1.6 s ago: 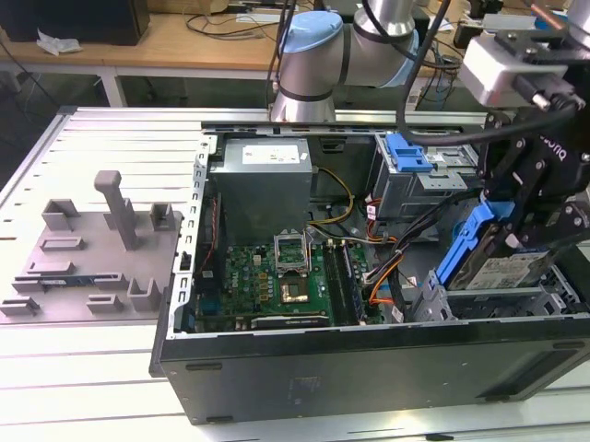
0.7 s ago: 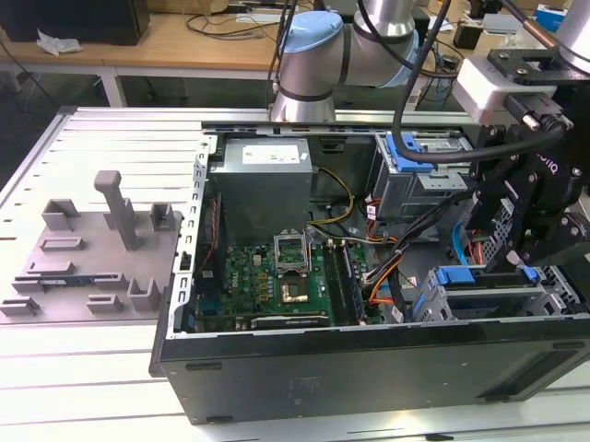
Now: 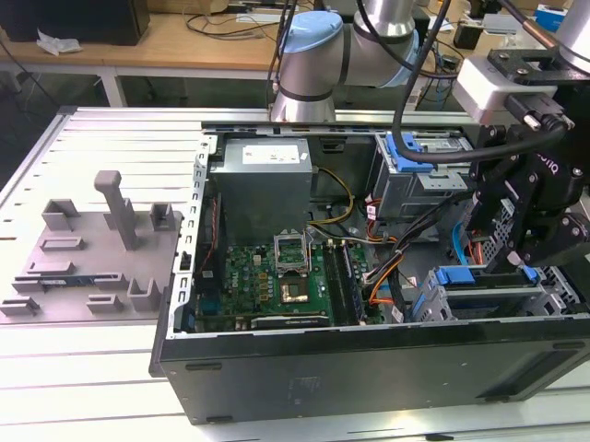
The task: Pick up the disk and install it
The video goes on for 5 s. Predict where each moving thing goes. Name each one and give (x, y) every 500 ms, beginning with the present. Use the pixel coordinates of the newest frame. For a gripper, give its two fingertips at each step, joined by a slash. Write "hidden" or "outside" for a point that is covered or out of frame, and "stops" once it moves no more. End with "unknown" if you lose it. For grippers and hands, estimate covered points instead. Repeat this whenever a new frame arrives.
gripper: (476, 229)/(499, 268) (476, 229)/(499, 268) (469, 217)/(491, 253) (466, 213)/(490, 243) (472, 221)/(500, 248) (479, 227)/(511, 250) (486, 231)/(521, 250) (479, 234)/(513, 251) (476, 224)/(508, 239) (470, 214)/(500, 228) (464, 204)/(492, 214)

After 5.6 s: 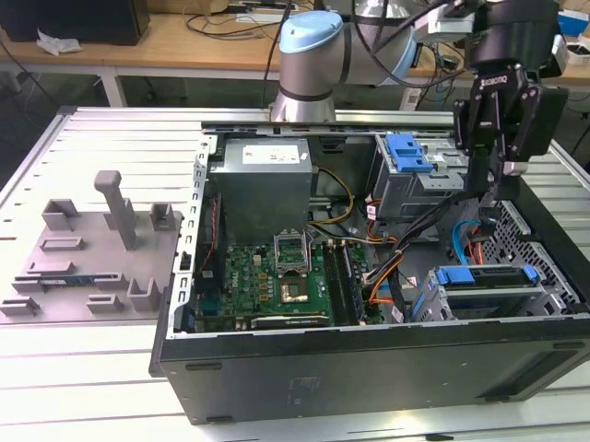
gripper: (473, 191)/(500, 198) (491, 191)/(519, 198) (497, 191)/(524, 198) (492, 191)/(517, 198) (487, 186)/(510, 192) (485, 191)/(503, 196) (483, 197)/(500, 202) (486, 198)/(503, 204) (489, 200)/(506, 205) (491, 202)/(509, 204) (493, 202)/(511, 202)

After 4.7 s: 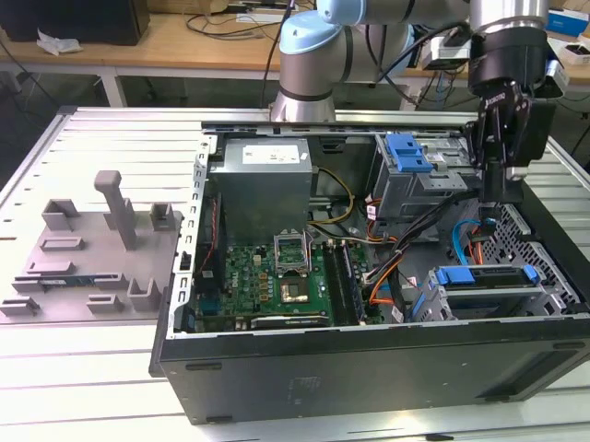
gripper: (493, 201)/(511, 202) (491, 203)/(509, 203) (488, 205)/(506, 205) (488, 208)/(505, 207) (489, 209)/(506, 208) (489, 212)/(504, 211) (490, 213)/(500, 212) stops

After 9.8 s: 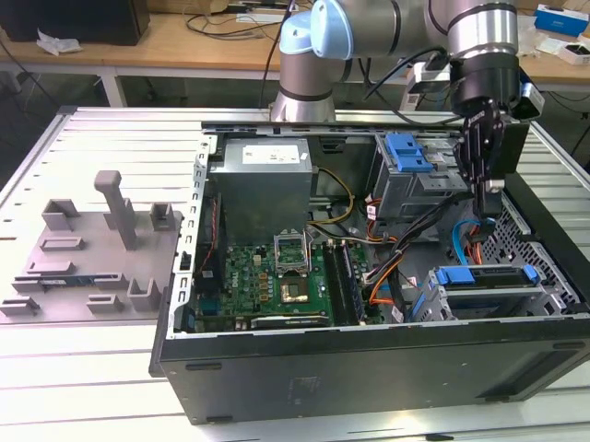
gripper: (487, 214)/(492, 214) (487, 216)/(492, 215) (488, 216)/(490, 216) (487, 217)/(490, 216) (487, 217)/(490, 217) (488, 220)/(491, 220) (489, 220)/(492, 220) (491, 218)/(494, 218) (491, 218)/(494, 219) (492, 220)/(495, 221) (494, 224)/(497, 225)

